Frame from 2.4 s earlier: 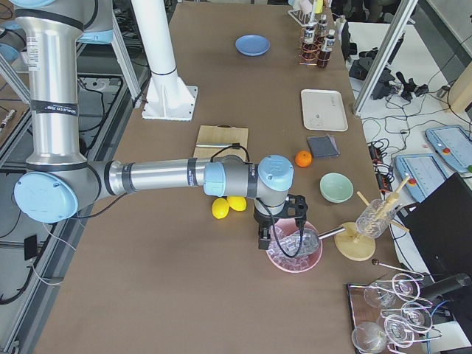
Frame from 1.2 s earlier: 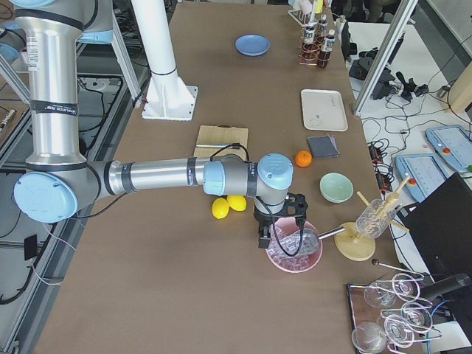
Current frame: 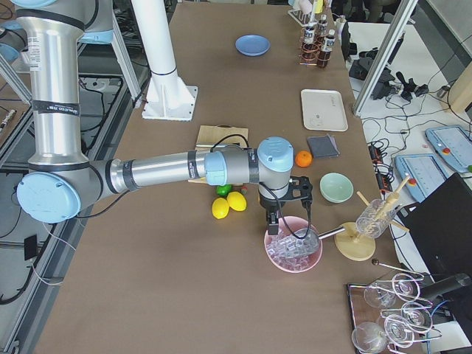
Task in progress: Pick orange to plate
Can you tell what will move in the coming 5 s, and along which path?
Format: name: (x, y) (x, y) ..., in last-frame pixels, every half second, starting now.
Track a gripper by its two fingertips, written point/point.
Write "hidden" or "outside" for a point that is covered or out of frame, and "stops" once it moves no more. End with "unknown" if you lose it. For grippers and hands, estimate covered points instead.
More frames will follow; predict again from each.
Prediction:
blue plate: (252, 45) (252, 45) (252, 45) (253, 45) (253, 45) (256, 44) (260, 49) (263, 73) (267, 96) (266, 102) (265, 103)
left gripper: outside outside (265, 29)/(268, 25) (262, 33)/(264, 30) (260, 38)/(260, 35) (261, 37)/(261, 35) (264, 41)/(264, 39) (264, 63)/(264, 61) (265, 86)/(265, 83) stops
right gripper: (273, 234)/(272, 226) (272, 217)/(271, 209) (271, 204)/(271, 197) (271, 203)/(270, 195) stops

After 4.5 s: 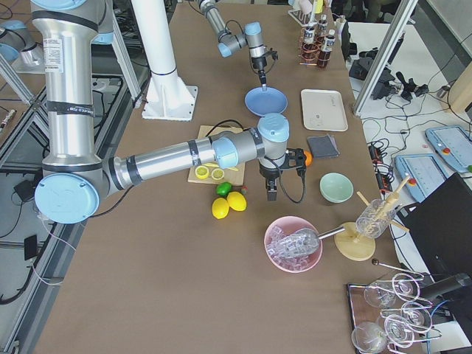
orange: (303, 159) (303, 159) (303, 159) (303, 159) (303, 159) (303, 159) (303, 159) (303, 159) (303, 159) (303, 157) (301, 144)
right gripper: (271, 200)/(271, 192) (272, 200)/(271, 192) (278, 190)/(277, 182) (288, 172)/(289, 164) (297, 159)/(298, 151) (301, 161)/(302, 152) (306, 162)/(305, 153) (307, 164)/(305, 154) (306, 164)/(305, 154) (304, 164)/(304, 154) (301, 150)/(302, 140)

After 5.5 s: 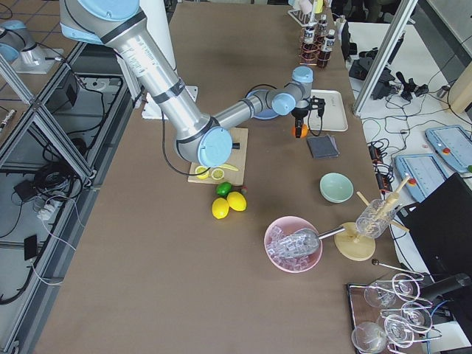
orange: (299, 131) (284, 118) (269, 106) (264, 103) stops
right gripper: (298, 137)/(300, 127) (281, 124)/(284, 115) (264, 112)/(269, 103) (266, 106)/(269, 99) (276, 105)/(277, 98) (285, 159)/(283, 152) (287, 209)/(284, 202) (269, 241)/(268, 233) (255, 266)/(256, 257) stops

